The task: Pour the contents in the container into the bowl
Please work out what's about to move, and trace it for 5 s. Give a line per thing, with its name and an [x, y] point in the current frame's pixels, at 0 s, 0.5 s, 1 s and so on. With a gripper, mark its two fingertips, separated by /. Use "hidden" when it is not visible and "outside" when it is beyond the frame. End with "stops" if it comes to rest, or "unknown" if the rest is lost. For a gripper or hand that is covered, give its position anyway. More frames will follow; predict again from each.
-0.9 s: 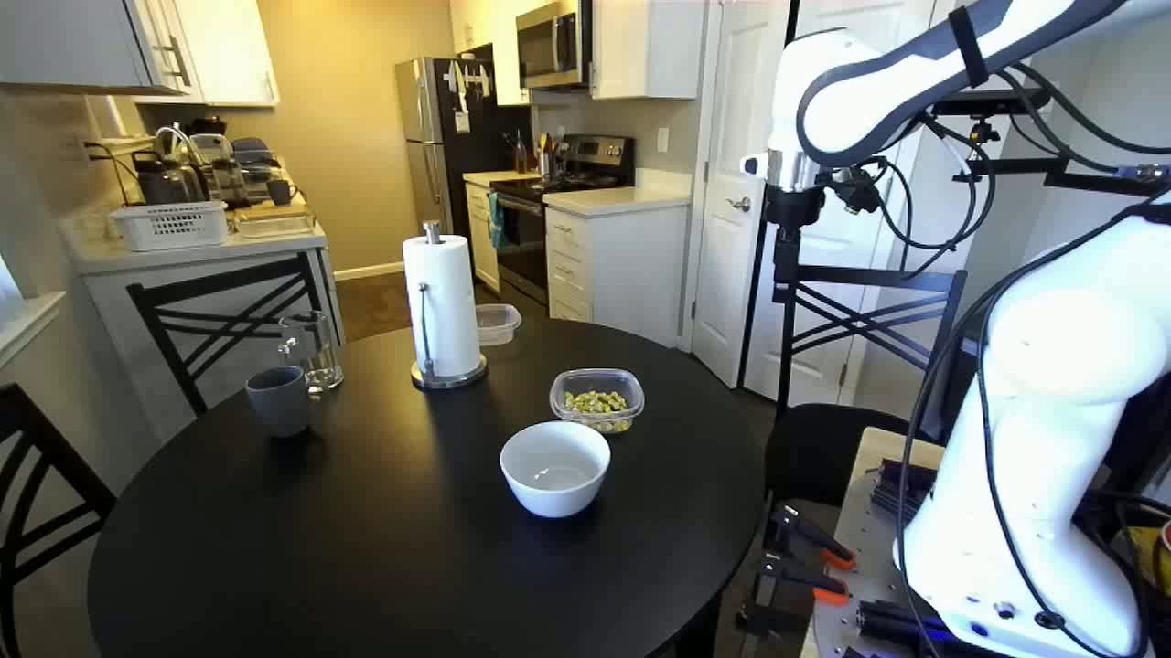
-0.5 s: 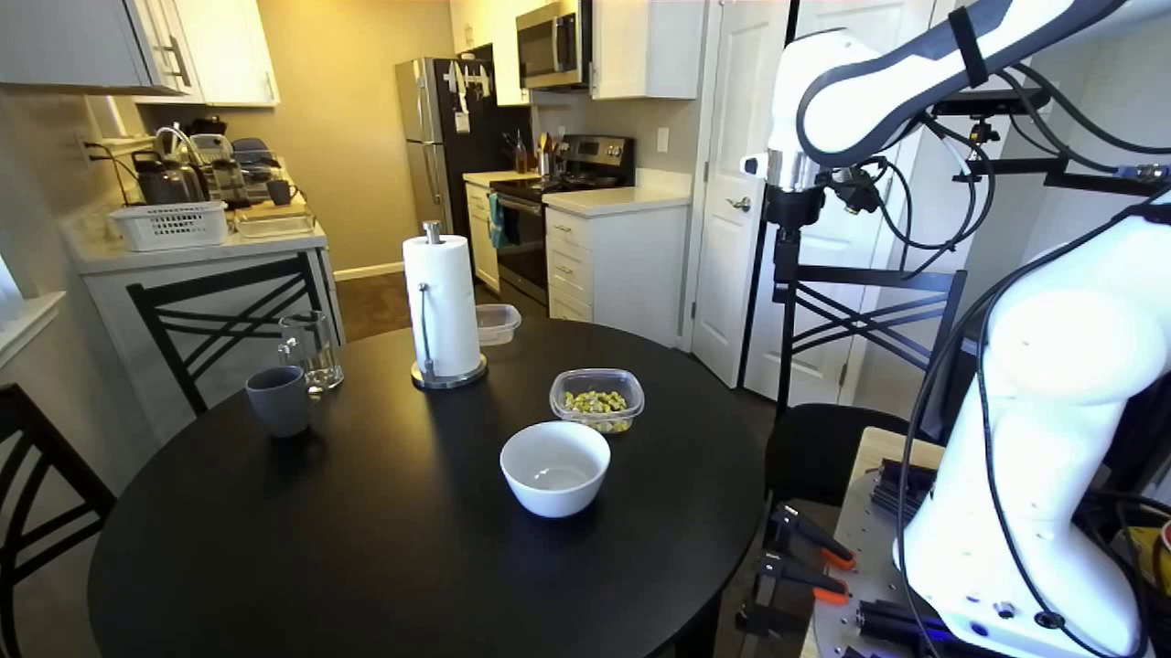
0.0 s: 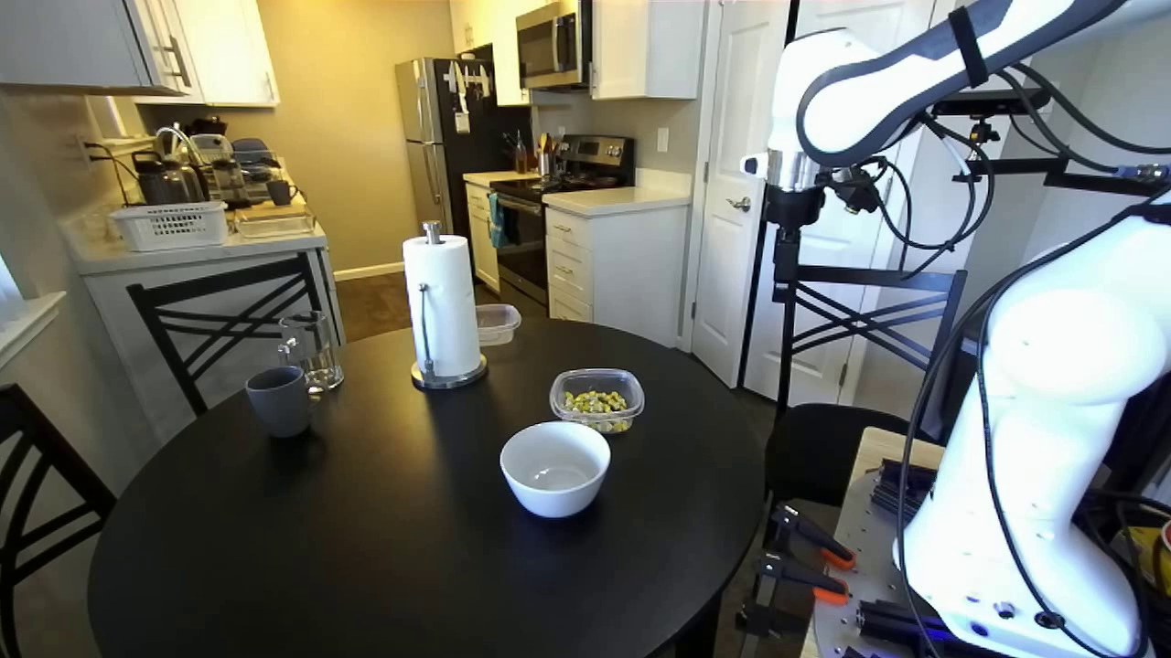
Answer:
gripper: [782, 277]/[779, 301] [742, 251]/[744, 280] [692, 284]/[699, 316] [686, 297]/[693, 329] [653, 298]/[659, 331] [622, 350]/[627, 383] [598, 361]/[598, 392] [587, 375]/[585, 404] [591, 400]/[589, 427] [587, 413]/[586, 427] [573, 392]/[573, 395]

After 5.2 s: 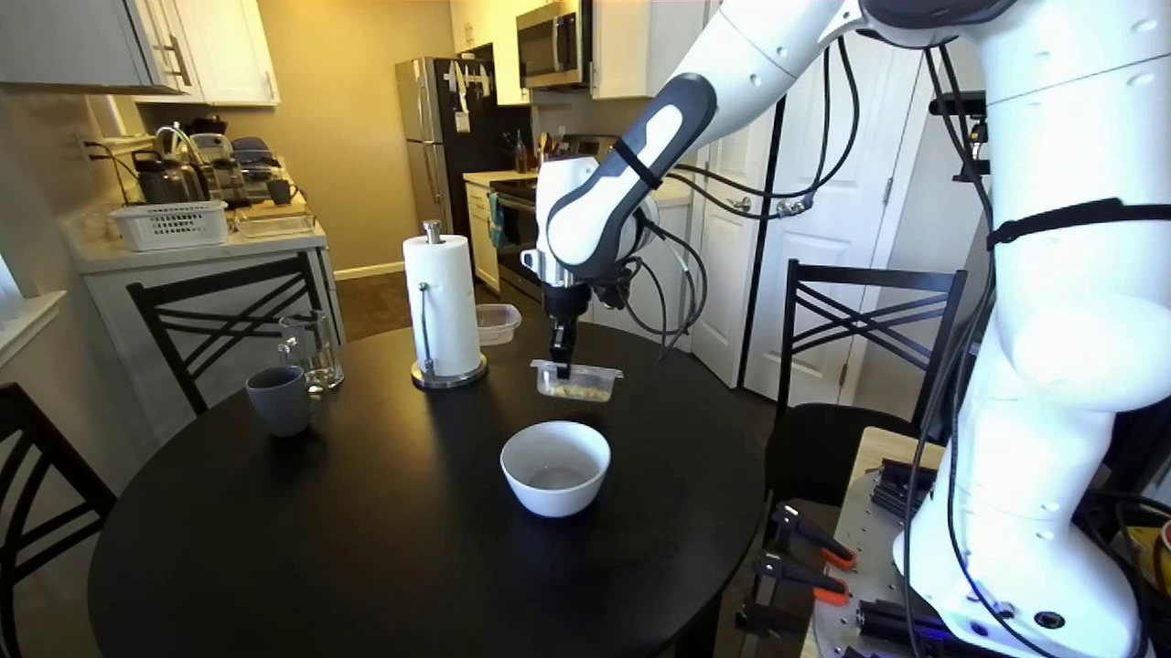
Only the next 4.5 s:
clear plastic container: [576, 382] [554, 352] [536, 364] [536, 398] [555, 403] [551, 389] [537, 390] [522, 388] [509, 375] [505, 369]
yellow-green food pieces: [576, 391] [553, 363] [534, 380] [535, 423] [553, 431] [546, 422] [547, 442] [555, 467] stops
gripper: [565, 375]/[564, 377] [544, 339]/[543, 341] [525, 352]/[525, 354] [531, 382]/[531, 384] [557, 385]/[558, 385] [543, 347]/[543, 345] [528, 353]/[528, 349] [510, 348]/[509, 344] [493, 325]/[491, 321] [492, 314]/[490, 310]

